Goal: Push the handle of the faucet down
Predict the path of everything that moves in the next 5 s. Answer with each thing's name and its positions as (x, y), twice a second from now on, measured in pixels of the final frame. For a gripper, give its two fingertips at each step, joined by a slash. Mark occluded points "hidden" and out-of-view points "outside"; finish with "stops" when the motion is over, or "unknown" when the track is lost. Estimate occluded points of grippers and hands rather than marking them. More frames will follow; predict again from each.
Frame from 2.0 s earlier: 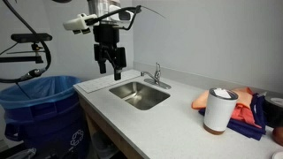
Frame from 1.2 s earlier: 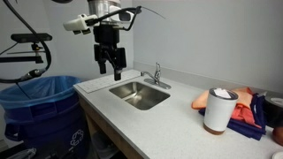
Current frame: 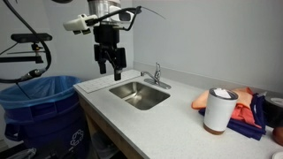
gripper: (118, 79)/(104, 74) (118, 79)/(104, 74) (118, 80)/(104, 74) (127, 72)/(113, 67) (141, 61)/(128, 58) (151, 53)/(138, 51) (156, 53)/(144, 51) (156, 55)/(144, 52) (157, 56)/(146, 53) (159, 56)/(148, 53) (161, 57)/(150, 54)

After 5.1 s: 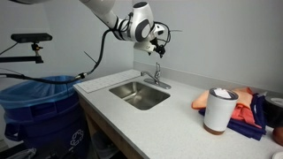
gripper: (161, 57)/(151, 55) (160, 60)/(150, 57) (159, 64)/(149, 62) (158, 66)/(148, 63) (156, 69)/(147, 66) (153, 72)/(145, 68) (152, 73)/(143, 69) (152, 73)/(143, 70) (154, 72)/(144, 70) (156, 69)/(146, 67) (157, 66)/(148, 64)

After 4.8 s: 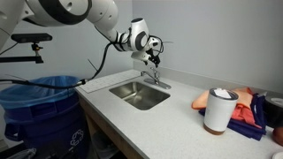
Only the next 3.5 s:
gripper: (157, 67)/(147, 65) (157, 65)/(147, 63) (155, 69)/(145, 66) (151, 68)/(141, 66) (149, 66)/(138, 64) stops

